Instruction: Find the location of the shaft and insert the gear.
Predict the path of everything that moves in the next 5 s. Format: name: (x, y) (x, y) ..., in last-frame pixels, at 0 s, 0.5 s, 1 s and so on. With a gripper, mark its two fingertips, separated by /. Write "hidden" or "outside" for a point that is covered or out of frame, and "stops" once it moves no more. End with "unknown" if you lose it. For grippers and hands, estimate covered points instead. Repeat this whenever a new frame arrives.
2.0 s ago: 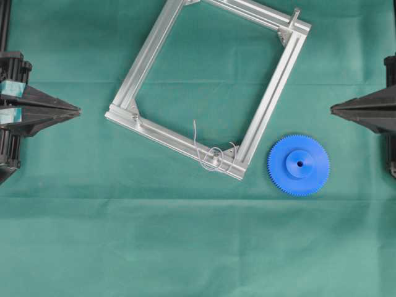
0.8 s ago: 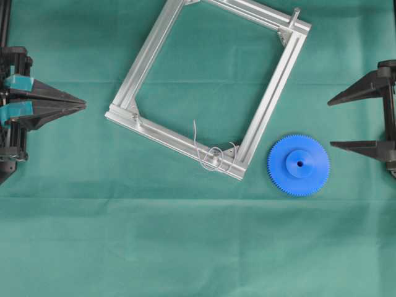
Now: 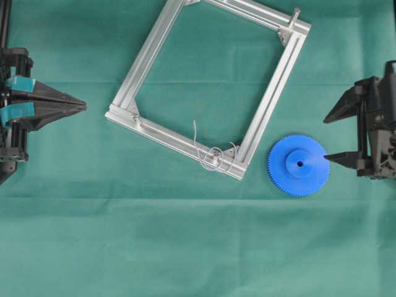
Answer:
blue plastic gear: (299, 165) (299, 165) (299, 165) (299, 165) (299, 165) (299, 165) (299, 165) (308, 161) (315, 156) (282, 158) (248, 155)
right gripper: (324, 122)/(324, 157) (319, 134)/(319, 168) (305, 144)/(306, 177) (303, 146)/(304, 179) (298, 148)/(299, 179) (297, 148)/(297, 178) (297, 149)/(297, 178) (306, 144)/(306, 175) (314, 136)/(313, 170) (281, 139)/(279, 174) (246, 137)/(247, 170)

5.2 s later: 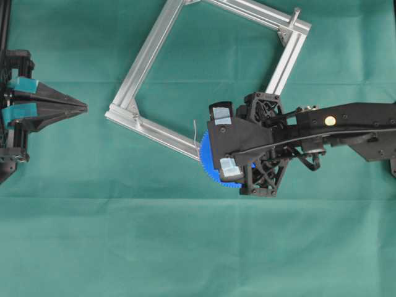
blue plastic gear: (234, 153) (226, 157) (221, 160) (214, 160) (209, 157) (215, 154) (221, 152) (220, 155) (216, 157) (215, 140) (216, 146)
right gripper: (231, 135)/(233, 169) (223, 139)/(226, 173) (220, 142)/(220, 175) (213, 142)/(213, 175) (207, 139)/(207, 173) (214, 136)/(212, 170) (221, 133)/(217, 166) (221, 136)/(216, 170) (216, 138)/(211, 172) (215, 122)/(209, 155) (216, 128)/(210, 161)

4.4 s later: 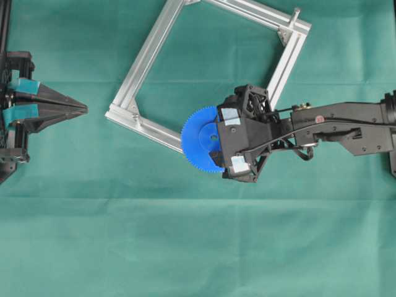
blue plastic gear: (215, 139) (215, 145) (216, 151) (217, 153) (221, 154) (224, 154) stops
right gripper: (215, 121)/(209, 153) (216, 127)/(210, 160) (217, 133)/(211, 166) (217, 135)/(211, 168) (222, 135)/(216, 168) (225, 136)/(220, 168) stops

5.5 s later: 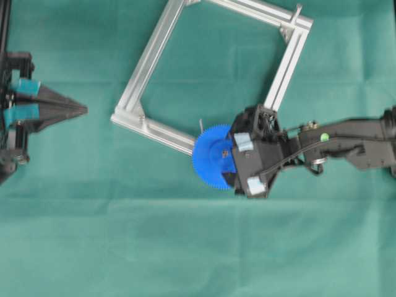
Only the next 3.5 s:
right gripper: (226, 137)/(222, 173) (227, 134)/(223, 171) (228, 131)/(224, 169) (231, 130)/(227, 167) (238, 128)/(234, 166) (248, 129)/(244, 166) (256, 129)/(253, 168) (258, 130)/(255, 168)

